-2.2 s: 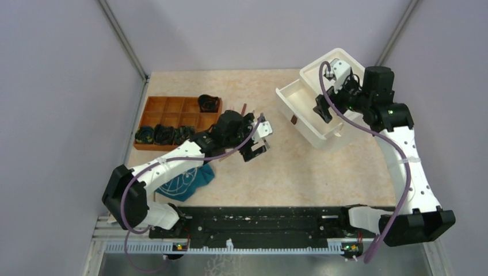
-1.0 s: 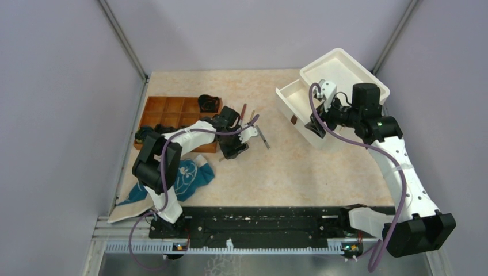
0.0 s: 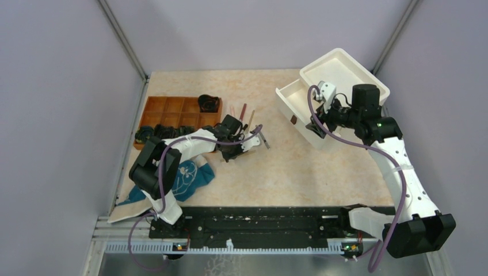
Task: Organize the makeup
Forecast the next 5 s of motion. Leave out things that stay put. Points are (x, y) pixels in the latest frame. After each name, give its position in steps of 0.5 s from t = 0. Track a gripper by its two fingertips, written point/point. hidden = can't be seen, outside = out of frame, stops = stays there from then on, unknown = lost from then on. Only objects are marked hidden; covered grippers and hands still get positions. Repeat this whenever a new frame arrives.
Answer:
light tan makeup stick: (234, 158) (252, 159) (263, 143) (264, 133) (270, 117) (276, 101) (303, 101) hidden hidden hidden hidden
robot's left gripper: (235, 158)/(235, 158) (241, 162)/(241, 162) (251, 143)/(251, 143) (252, 132)/(252, 132) (251, 127)/(250, 135) (240, 114)/(244, 138) (236, 119)/(242, 143) (233, 121)/(240, 144) (230, 125)/(240, 145) (235, 130)/(243, 146) (243, 135)/(248, 144)
robot's right gripper: (306, 126)/(316, 111) (301, 128)/(309, 112) (271, 141)/(275, 124) (259, 141)/(260, 132) (262, 138)/(262, 137) (291, 111)/(292, 110) (312, 113)/(314, 112) (306, 116)/(318, 107) (293, 114)/(309, 95) (287, 134)/(298, 114) (288, 134)/(300, 113)

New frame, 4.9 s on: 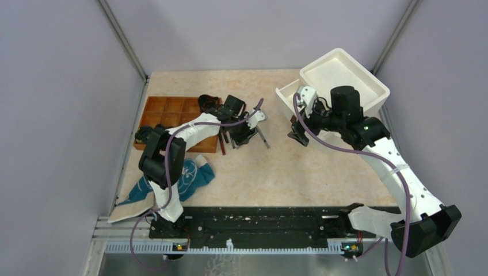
gray makeup pencil: (250, 136) (250, 136) (249, 138) (250, 145) (245, 156) (253, 145) (254, 145) (253, 140) (263, 122) (297, 93) (301, 105)
robot's left gripper: (243, 134)/(248, 143) (243, 140)/(246, 147) (242, 143)/(244, 148) (240, 149)/(241, 151) (233, 160)/(234, 161) (239, 147)/(239, 149) (245, 143)/(245, 144) (244, 138)/(243, 143) (234, 124)/(239, 148) (232, 125)/(239, 149) (233, 129)/(240, 153)
robot's right gripper: (288, 134)/(299, 113) (289, 134)/(300, 113) (289, 134)/(301, 113) (290, 134)/(302, 113) (288, 135)/(299, 114) (270, 133)/(276, 114) (255, 149)/(259, 135) (257, 147)/(257, 147) (271, 127)/(271, 126) (309, 102)/(310, 101) (308, 111)/(309, 110)

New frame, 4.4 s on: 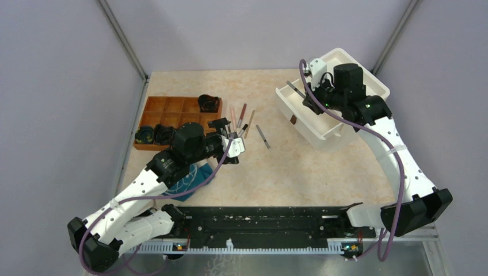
gray makeup pencil: (297, 90) (300, 102) (304, 114) (301, 114) hidden hidden hidden hidden hidden hidden hidden
gray makeup pencil with dark band: (262, 136) (262, 136) (262, 136) (262, 136) hidden hidden hidden hidden hidden hidden (270, 147)
robot's left gripper: (231, 123)/(238, 148) (233, 128)/(240, 152) (234, 130)/(241, 153) (238, 131)/(244, 153) (256, 135)/(252, 156) (272, 131)/(261, 148) (273, 137)/(262, 148) (270, 143)/(263, 148) (264, 148)/(263, 149) (263, 170)/(262, 171) (270, 149)/(269, 150)
robot's right gripper: (305, 101)/(306, 100) (308, 108)/(309, 107) (303, 116)/(313, 109) (304, 112)/(320, 99) (305, 131)/(320, 117) (306, 131)/(320, 118) (307, 132)/(322, 118) (308, 132)/(322, 119) (308, 132)/(323, 119) (310, 125)/(325, 110) (295, 123)/(306, 103)

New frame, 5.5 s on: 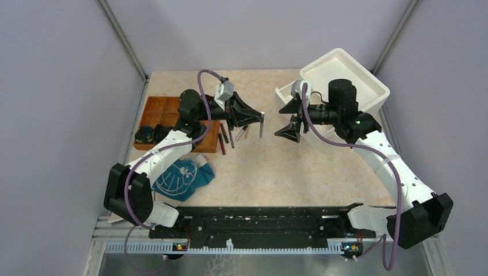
gray makeup pencil with dark band: (262, 125) (272, 115) (283, 104) (293, 94) hidden (303, 108) (303, 108) (304, 112) stops
golden brown makeup pencil: (249, 124) (249, 124) (249, 124) (249, 124) (249, 124) (249, 124) (249, 124) (249, 124) (249, 124) (250, 124) (255, 131)
robot's left gripper: (264, 117)/(264, 118) (264, 111)/(264, 112) (263, 109)/(263, 113) (245, 96)/(250, 113) (239, 101)/(247, 122) (235, 109)/(244, 130) (237, 111)/(246, 128) (250, 109)/(259, 122) (251, 114)/(260, 123) (253, 118)/(257, 123) (261, 127)/(262, 128)
robot's right gripper: (274, 132)/(279, 112) (265, 134)/(267, 120) (262, 129)/(262, 128) (292, 102)/(293, 101) (306, 109)/(307, 108) (306, 113)/(313, 106) (305, 109)/(316, 98) (304, 127)/(321, 111) (308, 131)/(326, 113) stops

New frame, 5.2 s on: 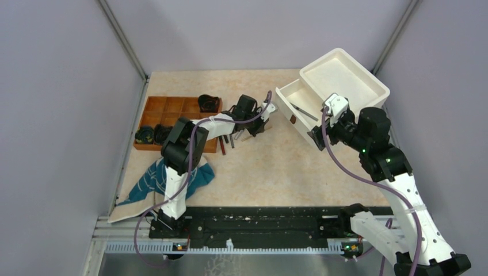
golden brown makeup pencil: (257, 134) (255, 131) (253, 125) (254, 120) (257, 122) (262, 120) (289, 94) (300, 102) (309, 111) (310, 108) (309, 107)
small cosmetic tube with black cap: (242, 132) (243, 132) (244, 133) (247, 135) (253, 138) (261, 142) (270, 147) (283, 154) (295, 162) (311, 171) (327, 182)
robot's left gripper: (264, 131)/(264, 131) (263, 150)/(263, 150) (256, 126)/(256, 126) (259, 113)/(259, 113) (262, 115)/(262, 115) (263, 116)/(263, 117) (256, 108)/(259, 128) (250, 115)/(256, 136) (252, 121)/(257, 142) (260, 130)/(264, 152) (257, 130)/(262, 151)
robot's right gripper: (309, 131)/(327, 113) (302, 123)/(318, 103) (289, 115)/(301, 94) (276, 110)/(285, 94) (266, 114)/(269, 103) (266, 110)/(266, 109) (290, 87)/(291, 87) (318, 75)/(319, 74) (308, 96)/(310, 93) (320, 110)/(339, 95) (356, 167)/(378, 161)

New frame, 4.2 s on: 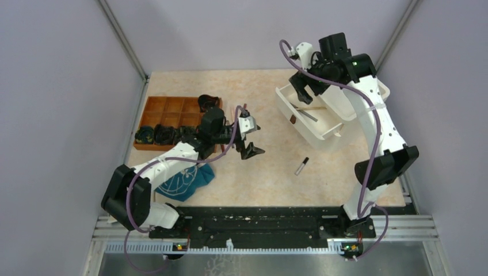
small cosmetic tube with black cap: (302, 165) (318, 176) (334, 187) (319, 183) (303, 179) hidden hidden hidden hidden hidden (219, 157)
robot's left gripper: (260, 129)/(264, 150) (258, 131)/(263, 152) (256, 129)/(261, 151) (255, 128)/(261, 150) (255, 128)/(261, 150) (251, 129)/(257, 152) (240, 143)/(244, 161) (232, 139)/(236, 158) (228, 139)/(234, 158) (232, 118)/(242, 130) (229, 128)/(239, 138)
robot's right gripper: (300, 99)/(315, 83) (358, 139)/(383, 130) (348, 189)/(364, 179) (352, 199)/(362, 185) (357, 194)/(362, 185) (351, 175)/(357, 165) (336, 159)/(342, 147) (324, 150)/(330, 137) (301, 141)/(306, 128) (292, 129)/(298, 116) (293, 133)/(299, 120)

